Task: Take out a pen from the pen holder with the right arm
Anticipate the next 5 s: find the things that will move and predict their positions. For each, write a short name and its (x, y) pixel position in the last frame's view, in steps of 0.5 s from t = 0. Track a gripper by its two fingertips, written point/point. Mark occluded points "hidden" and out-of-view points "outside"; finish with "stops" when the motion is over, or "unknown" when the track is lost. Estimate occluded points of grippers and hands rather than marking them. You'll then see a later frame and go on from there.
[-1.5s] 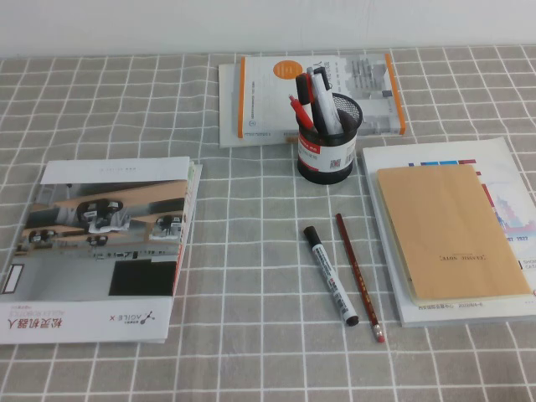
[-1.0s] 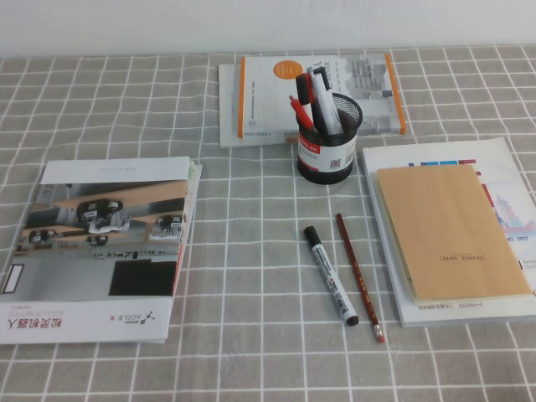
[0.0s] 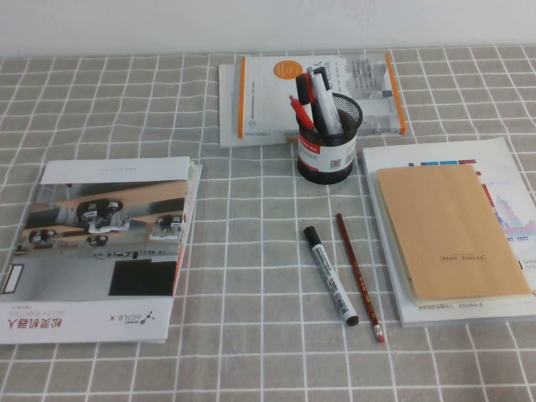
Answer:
black robot gripper: outside outside outside outside outside (307, 148)/(313, 144) (279, 137)/(297, 125) (279, 122)/(307, 107) (279, 113)/(307, 99) (280, 116)/(307, 101) (285, 117)/(306, 104)

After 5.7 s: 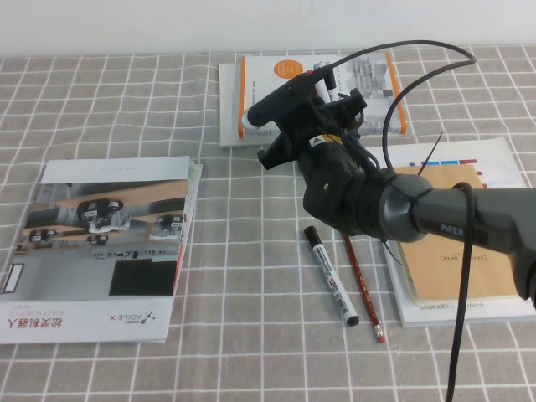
red gel pen: hidden hidden hidden hidden (308, 90) (288, 174) (335, 242) (379, 267) (383, 268) (377, 272) (369, 276)
black robot gripper: (295, 111)/(301, 107) (295, 111)/(301, 107) (294, 100)/(300, 96) (292, 71)/(298, 67) (283, 52)/(290, 47) (255, 126)/(262, 121) (305, 192)/(313, 188) (358, 221)/(367, 218) (366, 227)/(377, 225) (361, 232)/(372, 229) (353, 236)/(363, 233)

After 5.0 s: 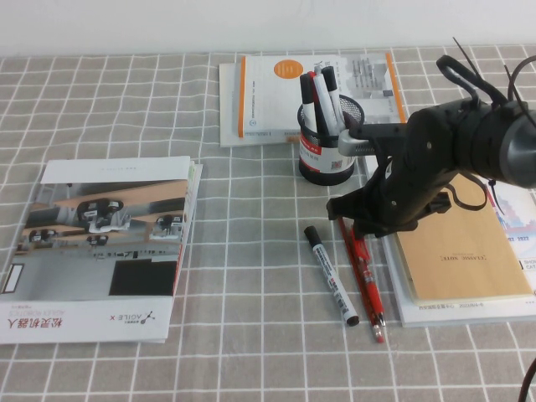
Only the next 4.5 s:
black robot gripper: (353, 236)/(363, 233) (379, 198)/(399, 194) outside outside outside outside outside outside outside outside

